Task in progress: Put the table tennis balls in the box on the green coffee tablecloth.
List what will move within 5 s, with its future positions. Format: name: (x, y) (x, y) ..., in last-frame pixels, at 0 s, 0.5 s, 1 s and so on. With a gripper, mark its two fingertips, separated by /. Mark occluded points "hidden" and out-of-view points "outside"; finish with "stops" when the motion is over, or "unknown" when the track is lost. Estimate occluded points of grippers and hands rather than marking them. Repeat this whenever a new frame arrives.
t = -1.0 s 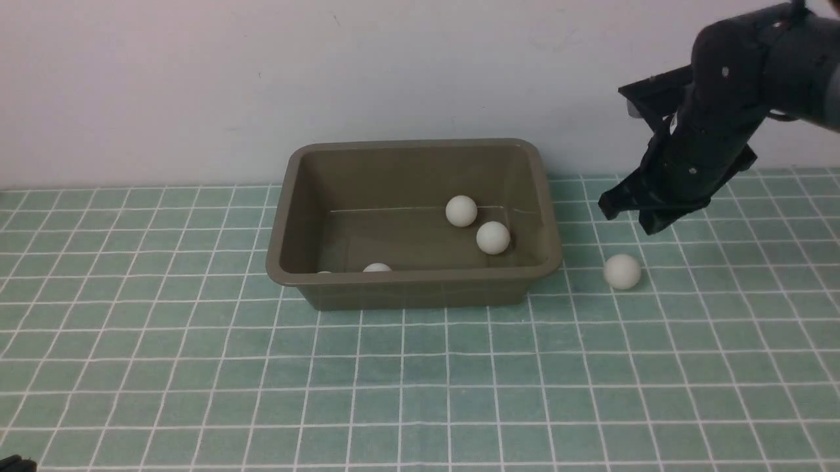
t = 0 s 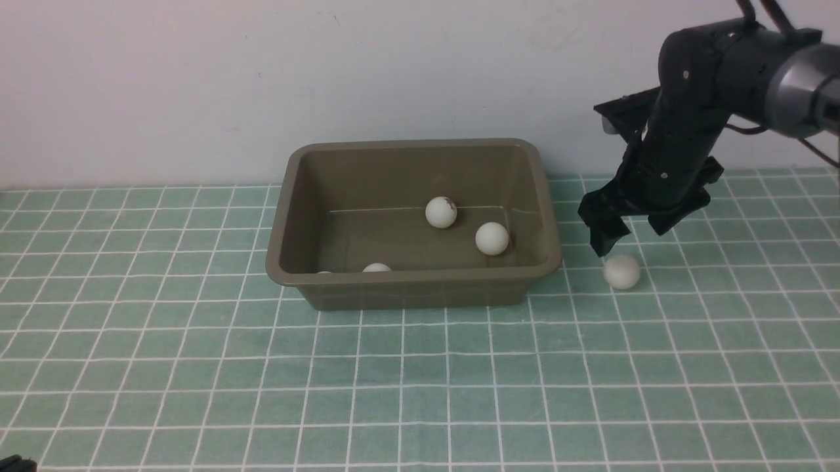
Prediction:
white table tennis ball: (622, 271) (623, 272) (629, 270) (639, 198) (586, 213) (517, 253) (495, 257) stops
robot's right gripper: (600, 249)/(651, 231) (599, 271)/(646, 253) (610, 278)/(641, 266) (633, 249)/(664, 236) (504, 172)/(534, 165) (477, 215)/(515, 206) (536, 84)/(569, 73) outside outside outside outside

